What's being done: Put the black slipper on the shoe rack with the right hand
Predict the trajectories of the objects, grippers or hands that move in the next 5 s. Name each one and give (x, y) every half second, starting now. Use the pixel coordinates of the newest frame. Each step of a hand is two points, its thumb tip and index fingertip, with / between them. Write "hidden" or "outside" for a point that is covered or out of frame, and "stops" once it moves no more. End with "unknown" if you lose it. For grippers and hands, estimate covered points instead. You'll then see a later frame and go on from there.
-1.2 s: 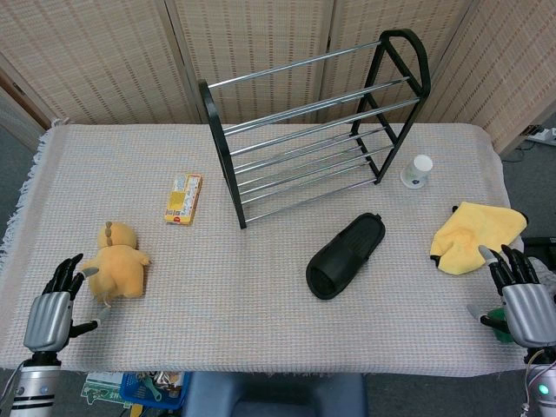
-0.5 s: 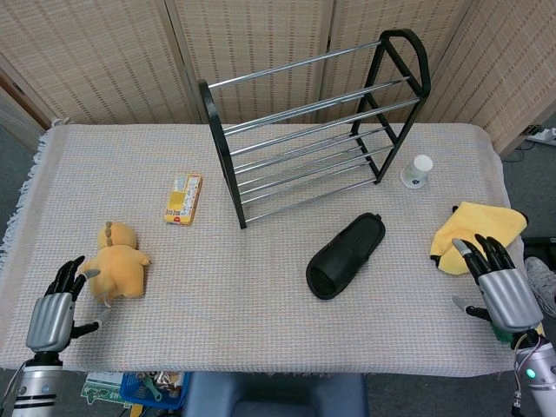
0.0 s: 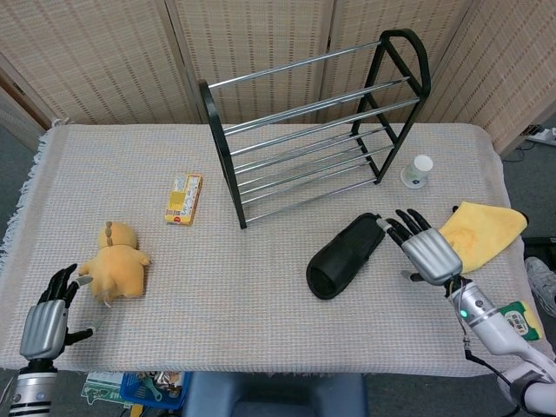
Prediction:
black slipper: (345, 256) (345, 256) (338, 254) (331, 251) (331, 251) (331, 251) (330, 251) (325, 246) (334, 230) (330, 211) (321, 190)
left robot hand: (103, 319)/(92, 278) (97, 323)/(89, 281) (94, 322)/(84, 281) (86, 326)/(76, 284) (96, 322)/(87, 281) (95, 325)/(87, 284) (94, 325)/(85, 285) (91, 325)/(82, 285) (92, 324)/(84, 284) (91, 325)/(83, 285) (89, 328)/(80, 288)
right robot hand: (401, 273)/(377, 220) (358, 281)/(336, 231) (329, 275)/(308, 227) (312, 270)/(293, 221) (377, 266)/(361, 213) (376, 270)/(359, 220) (365, 268)/(348, 223) (355, 265)/(343, 225) (360, 254)/(353, 213) (355, 237)/(353, 197) (347, 219)/(349, 181)

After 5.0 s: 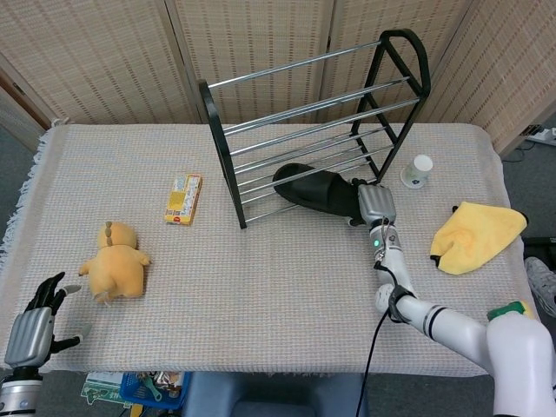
black slipper: (321, 190) (314, 177) (306, 177) (301, 177) (300, 178) (299, 182) (298, 182) (293, 179) (288, 177) stops
left robot hand: (89, 328)/(80, 288) (84, 331)/(76, 291) (80, 333)/(71, 293) (80, 334)/(71, 294) (81, 334)/(73, 294) (81, 335)/(74, 295) (83, 335)/(75, 294) (84, 334)/(76, 293) (85, 333)/(76, 292) (86, 329)/(77, 288) (96, 319)/(88, 279)
right robot hand: (347, 219)/(349, 181) (337, 208)/(343, 172) (328, 205)/(335, 166) (323, 202)/(329, 162) (324, 205)/(328, 162) (329, 215)/(332, 166) (340, 224)/(341, 179) (333, 233)/(329, 188) (333, 239)/(326, 193) (362, 241)/(356, 191) (416, 255)/(415, 202)

